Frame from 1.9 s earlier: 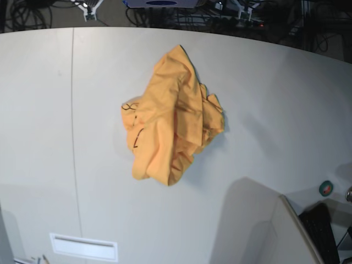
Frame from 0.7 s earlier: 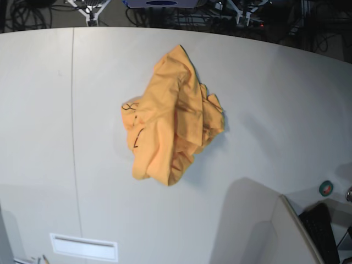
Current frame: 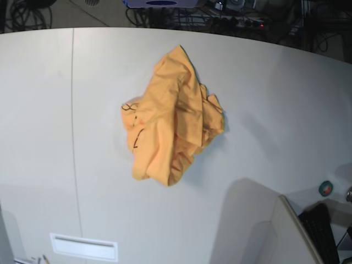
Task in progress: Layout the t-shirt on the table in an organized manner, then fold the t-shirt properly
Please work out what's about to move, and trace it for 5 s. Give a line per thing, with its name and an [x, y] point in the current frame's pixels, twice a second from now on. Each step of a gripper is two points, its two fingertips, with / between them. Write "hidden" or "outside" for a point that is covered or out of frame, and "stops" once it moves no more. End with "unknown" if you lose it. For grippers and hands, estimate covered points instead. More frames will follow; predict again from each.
orange t-shirt: [171, 118] [171, 118] [171, 118] [171, 118] [165, 119] [153, 120] [140, 121] stops
robot's left gripper: outside [264, 3]/[264, 2] [266, 42]/[266, 42] [281, 79]/[262, 79] [286, 87]/[269, 88] [287, 95]/[269, 96] [289, 86]/[272, 88] [293, 86]/[268, 88] [293, 86]/[267, 89] [293, 86]/[267, 89] [287, 85]/[261, 88]
robot's right gripper: outside outside [142, 55]/[142, 55] [164, 104]/[147, 107] [168, 108]/[151, 110] [98, 128]/[98, 128] [119, 109]/[92, 113] [167, 86]/[146, 100] [170, 81]/[152, 94] [176, 82]/[163, 93] [156, 89]/[142, 98]

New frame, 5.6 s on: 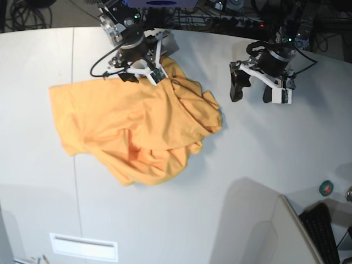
orange t-shirt: [137, 121] [137, 121] [137, 122] [140, 128] [140, 132] [139, 135] [135, 137] [135, 136] [133, 132] stops
robot's left gripper: [264, 101]/[235, 100] [273, 83]/[246, 83] [273, 84]/[246, 84] [271, 89]/[245, 88] [273, 88]/[246, 88] [274, 89]/[247, 89] [273, 87]/[247, 87] [276, 82]/[250, 82] stops
robot's right gripper: [158, 72]/[142, 83] [163, 80]/[148, 90] [146, 95]/[146, 95] [87, 153]/[86, 153] [43, 160]/[40, 161] [142, 151]/[122, 162] [165, 161]/[147, 172] [128, 121]/[122, 125] [72, 105]/[65, 107] [109, 112]/[88, 105] [103, 108]/[86, 98]

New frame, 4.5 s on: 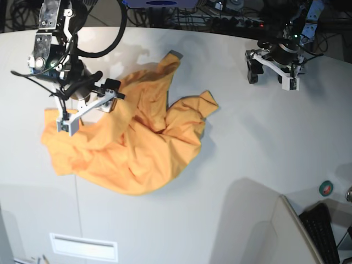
orange t-shirt: [133, 132] [133, 130] [133, 130] [132, 129] [132, 129] [130, 128] [130, 128] [130, 125] [139, 123] [136, 131] [136, 129]
robot's left gripper: [277, 82]/[251, 82] [278, 82]/[252, 82] [278, 82]/[252, 82] [278, 82]/[252, 82] [278, 82]/[252, 82] [252, 92]/[225, 90] [227, 113]/[200, 110] [205, 114]/[204, 114] [260, 142]/[259, 142] [264, 134]/[262, 134] [260, 126]/[259, 126]
robot's right gripper: [109, 112]/[88, 105] [103, 108]/[86, 98] [108, 100]/[92, 89] [97, 95]/[88, 89] [102, 92]/[96, 87] [93, 88]/[92, 88] [93, 88]/[92, 88] [82, 95]/[82, 95] [50, 131]/[50, 131] [41, 147]/[40, 147] [51, 122]/[38, 118]

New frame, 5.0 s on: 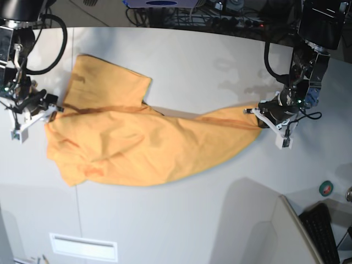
orange t-shirt: [136, 129] [136, 128] [136, 128] [137, 126] [139, 124] [139, 122] [136, 120] [133, 118] [132, 118] [132, 118] [136, 133]
robot's left gripper: [260, 126]/[259, 126] [261, 123]/[259, 123] [261, 123]/[259, 123] [260, 123]/[259, 123] [260, 124]/[229, 120] [284, 73]/[253, 71] [287, 85]/[256, 85] [289, 77]/[259, 79] [277, 90]/[247, 88] [267, 98]/[249, 98] [254, 122]/[252, 122]
robot's right gripper: [51, 122]/[38, 118] [70, 98]/[52, 93] [82, 100]/[64, 96] [74, 105]/[72, 105] [78, 93]/[78, 93] [76, 88]/[75, 88] [57, 84]/[57, 83] [60, 84]/[60, 84] [60, 85]/[59, 85] [59, 85]/[59, 85] [48, 121]/[47, 121]

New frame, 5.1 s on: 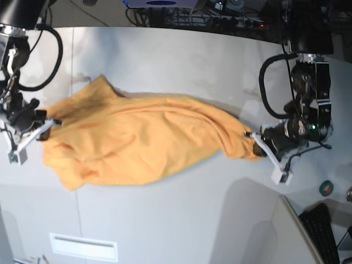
orange t-shirt: [137, 136] [124, 182] [127, 180] [138, 135] [139, 131] [138, 130] [138, 130] [135, 136] [131, 146] stops
robot's left gripper: [256, 149]/[254, 149] [260, 218]/[258, 218] [258, 195]/[256, 195] [253, 114]/[251, 113] [283, 107]/[257, 108] [276, 83]/[254, 86] [233, 119]/[233, 119] [225, 148]/[224, 148] [223, 165]/[223, 165] [245, 150]/[245, 150] [264, 173]/[264, 173]
robot's right gripper: [44, 139]/[44, 139] [12, 216]/[12, 216] [1, 176]/[1, 176] [29, 106]/[28, 106] [30, 102]/[29, 102] [31, 99]/[30, 99] [30, 100]/[30, 100] [26, 117]/[26, 117] [17, 138]/[17, 138] [18, 135]/[18, 135] [18, 132]/[18, 132]

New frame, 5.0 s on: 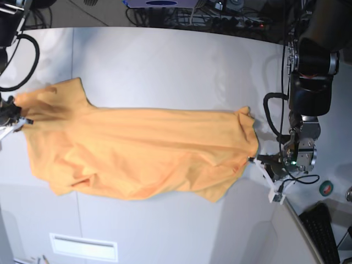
orange t-shirt: [134, 146] [133, 146] [137, 145] [140, 146] [143, 148] [152, 153] stops
robot's left gripper: [264, 173]/[264, 173] [238, 146]/[238, 146] [247, 125]/[247, 125] [263, 140]/[263, 139] [251, 142]/[250, 142] [247, 102]/[247, 102] [243, 90]/[242, 89] [247, 101]/[247, 101] [246, 97]/[246, 97] [242, 100]/[242, 100] [236, 104]/[236, 104]
robot's right gripper: [18, 132]/[18, 132] [19, 137]/[19, 137] [19, 137]/[19, 137] [28, 125]/[28, 125] [23, 165]/[23, 165] [30, 186]/[30, 186] [32, 181]/[32, 180] [32, 178]/[32, 178] stops

